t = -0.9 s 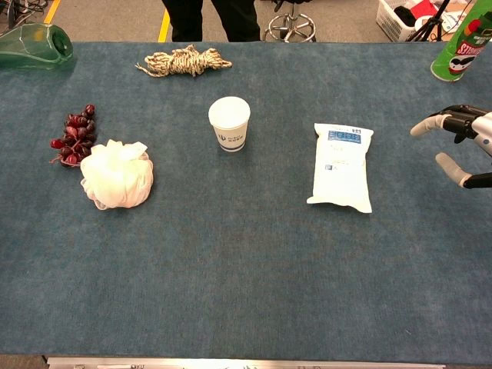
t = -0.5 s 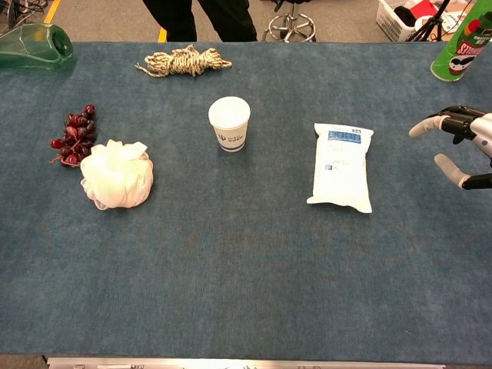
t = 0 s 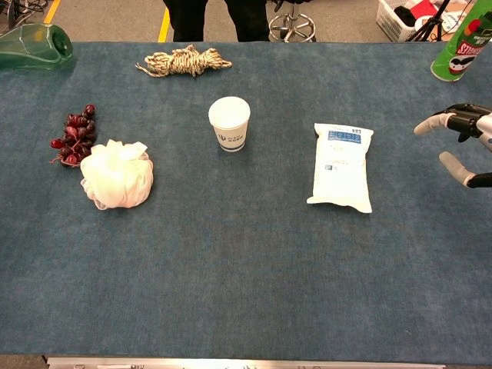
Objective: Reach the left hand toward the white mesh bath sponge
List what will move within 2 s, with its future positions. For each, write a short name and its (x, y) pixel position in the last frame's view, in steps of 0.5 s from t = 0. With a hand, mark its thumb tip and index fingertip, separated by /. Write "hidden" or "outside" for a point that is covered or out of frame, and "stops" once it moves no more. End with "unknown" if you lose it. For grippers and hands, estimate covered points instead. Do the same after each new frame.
left hand: outside outside outside (0, 131)/(10, 95) (10, 129)/(71, 95)
right hand: (440, 154)/(415, 133) (443, 154)/(417, 132) (444, 154)/(418, 131) (447, 151)/(421, 128) (450, 148)/(424, 125)

